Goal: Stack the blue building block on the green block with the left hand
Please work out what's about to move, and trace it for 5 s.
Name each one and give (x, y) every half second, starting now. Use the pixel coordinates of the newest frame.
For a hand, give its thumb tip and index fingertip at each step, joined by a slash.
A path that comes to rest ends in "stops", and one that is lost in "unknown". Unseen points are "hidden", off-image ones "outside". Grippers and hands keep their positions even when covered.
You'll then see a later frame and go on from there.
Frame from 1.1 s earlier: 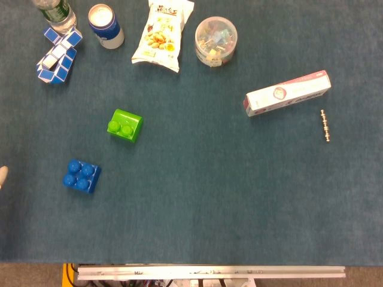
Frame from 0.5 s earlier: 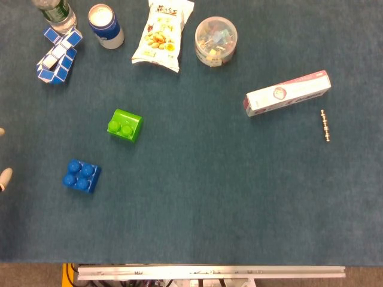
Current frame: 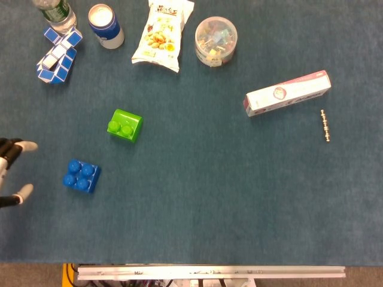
blue building block: (82, 176) (82, 176) (82, 176) (82, 176) (82, 176) (86, 173) (96, 153) (116, 138) (124, 127) (121, 123) (121, 122)
left robot hand: (31, 186)/(36, 146) (49, 198)/(69, 152) (60, 196)/(88, 148) (65, 194)/(88, 151) (72, 193)/(89, 158) (79, 188)/(93, 157) (89, 167)/(104, 136) (108, 152)/(124, 121) (117, 140)/(133, 111) (115, 135)/(130, 106) (114, 134)/(129, 105)

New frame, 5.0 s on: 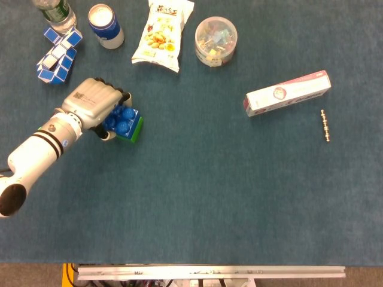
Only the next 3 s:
left robot hand: (114, 134)/(129, 105) (116, 135)/(130, 106) (116, 135)/(129, 106) (115, 135)/(128, 106) (114, 135)/(129, 103) (108, 130)/(127, 82) (86, 119)/(96, 63)

